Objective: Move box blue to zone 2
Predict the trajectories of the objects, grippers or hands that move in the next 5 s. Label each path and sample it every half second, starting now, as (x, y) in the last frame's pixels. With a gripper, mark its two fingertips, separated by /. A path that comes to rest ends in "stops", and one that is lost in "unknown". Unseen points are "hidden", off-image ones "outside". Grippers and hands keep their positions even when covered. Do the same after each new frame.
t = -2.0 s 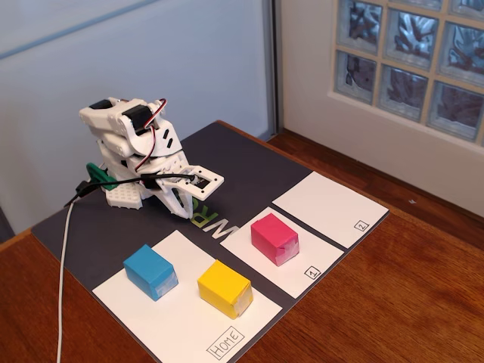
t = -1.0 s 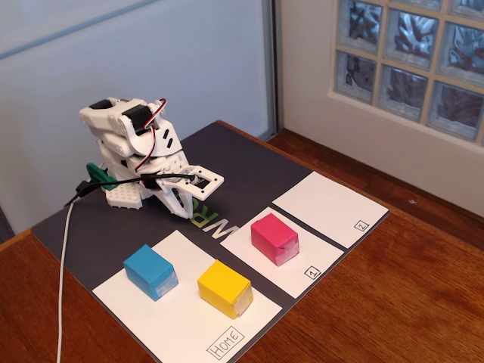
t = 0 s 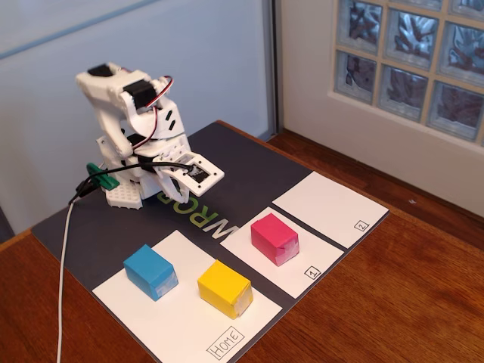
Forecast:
blue box: (150, 272) (150, 272) (150, 272) (150, 272) (150, 272) (150, 272) (150, 272) (159, 267) (160, 256) (157, 227) (175, 188)
gripper: (184, 204)/(184, 204) (154, 210)/(154, 210) (140, 230)/(140, 230) (142, 248)/(139, 251) (153, 243)/(112, 283) (166, 245)/(122, 284) (170, 254)/(127, 293) (168, 259)/(148, 277) (163, 253)/(146, 269) (157, 227)/(137, 240) (175, 190)/(154, 201)

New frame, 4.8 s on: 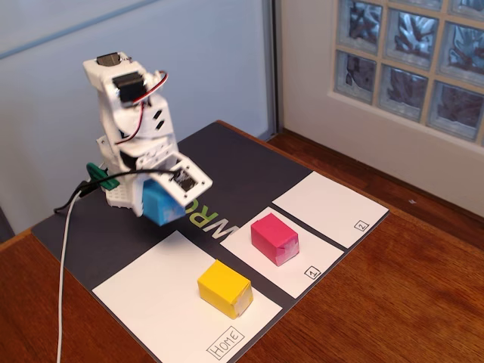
blue box: (161, 200) (196, 169) (238, 147) (271, 154) (298, 163) (307, 178) (315, 193) (316, 191) (317, 188) (315, 189) (313, 191)
gripper: (165, 203)/(145, 216) (196, 173)/(178, 184) (235, 151)/(220, 163) (270, 150)/(255, 162) (302, 166)/(286, 177) (314, 186)/(299, 197) (315, 192)/(301, 205) (321, 191)/(305, 202) (317, 189)/(301, 200) (316, 189)/(299, 202) (316, 190)/(295, 207)

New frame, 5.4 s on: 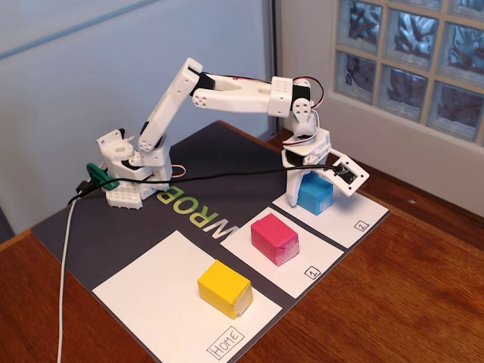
gripper: (316, 190)/(295, 206) (317, 175)/(295, 192) (315, 163)/(292, 181) (288, 163)/(267, 177) (254, 171)/(232, 185) (220, 174)/(198, 189) (187, 190)/(172, 199) (183, 198)/(183, 198) (182, 210)/(182, 210) (179, 217)/(179, 217) (179, 218)/(179, 218)

